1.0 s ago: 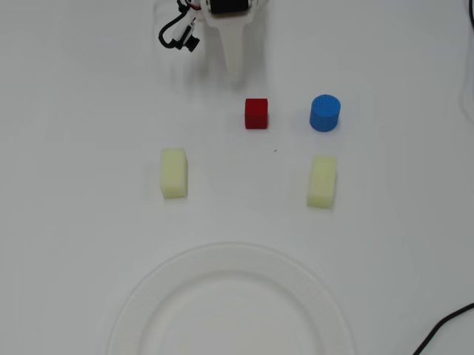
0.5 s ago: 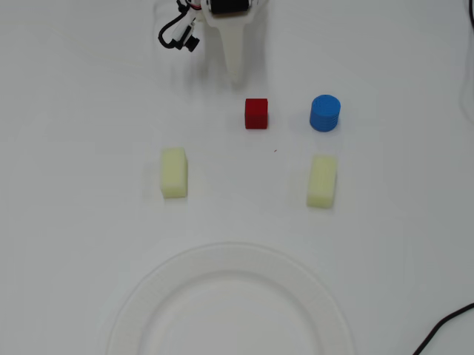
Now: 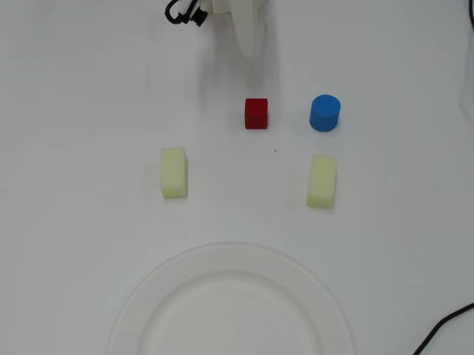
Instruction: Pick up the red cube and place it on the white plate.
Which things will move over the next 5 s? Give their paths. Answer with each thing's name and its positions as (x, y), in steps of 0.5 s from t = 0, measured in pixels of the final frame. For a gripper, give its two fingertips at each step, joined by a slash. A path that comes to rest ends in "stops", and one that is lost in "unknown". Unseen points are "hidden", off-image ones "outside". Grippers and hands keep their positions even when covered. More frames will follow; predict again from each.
red cube: (256, 114) (256, 114) (256, 114) (259, 111) (263, 144) (266, 186) (269, 228) (262, 259) (274, 345) stops
gripper: (249, 51)/(249, 51) (278, 67)/(282, 106) (256, 93)/(256, 137) (259, 107)/(259, 109) (266, 107)/(265, 106) (259, 187)/(259, 187) (265, 232)/(264, 234) (261, 231)/(257, 246) (256, 209)/(230, 276) (258, 124)/(241, 216) (221, 62)/(207, 129)

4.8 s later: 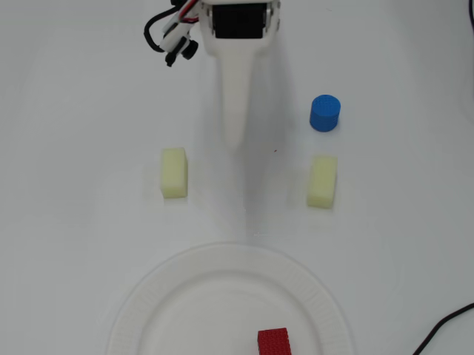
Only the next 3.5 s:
gripper: (243, 72)/(233, 152) (215, 58)/(207, 98) (218, 68)/(212, 90) (221, 75)/(220, 75) stops

